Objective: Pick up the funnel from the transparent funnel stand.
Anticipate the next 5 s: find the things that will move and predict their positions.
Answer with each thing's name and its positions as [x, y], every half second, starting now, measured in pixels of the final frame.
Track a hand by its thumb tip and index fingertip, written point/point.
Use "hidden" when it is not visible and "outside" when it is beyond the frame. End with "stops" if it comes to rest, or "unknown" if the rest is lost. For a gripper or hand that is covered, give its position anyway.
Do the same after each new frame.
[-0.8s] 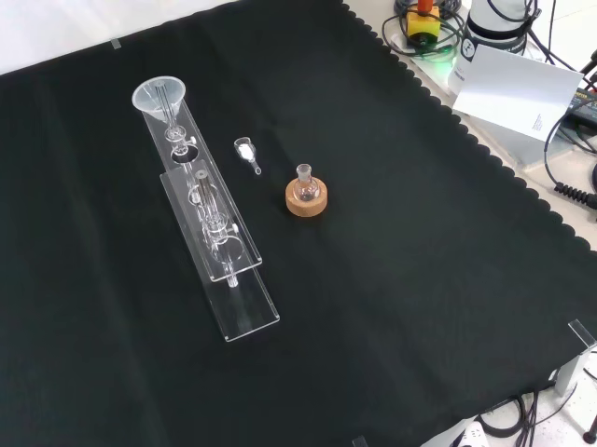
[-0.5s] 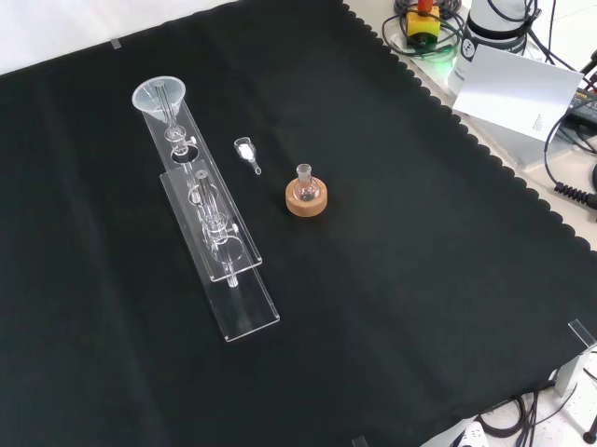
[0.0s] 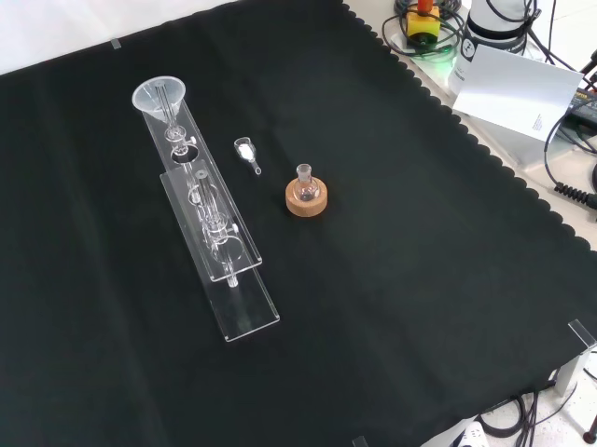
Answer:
five-fingered robot hand: outside outside outside outside outside outside [209, 42]/[130, 32] [202, 59]/[120, 55] [195, 72]/[113, 76] [196, 82]/[113, 92] [203, 85]/[120, 97]

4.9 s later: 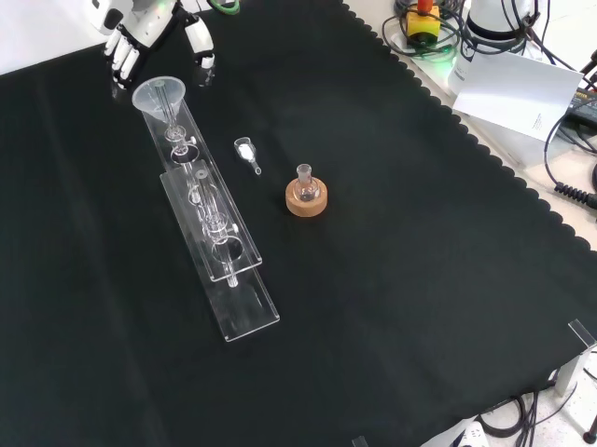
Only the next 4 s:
translucent plastic funnel: [161, 102] [161, 102] [161, 102] [162, 102] [164, 101] [168, 99] [170, 92] [170, 79] [170, 54]
five-fingered robot hand: [203, 84]/[119, 96] [203, 89]/[120, 102] [203, 95]/[122, 107] [203, 98]/[122, 111] [203, 99]/[122, 112] [204, 99]/[126, 114] [205, 94]/[131, 108] [203, 82]/[131, 91] [203, 59]/[128, 66]

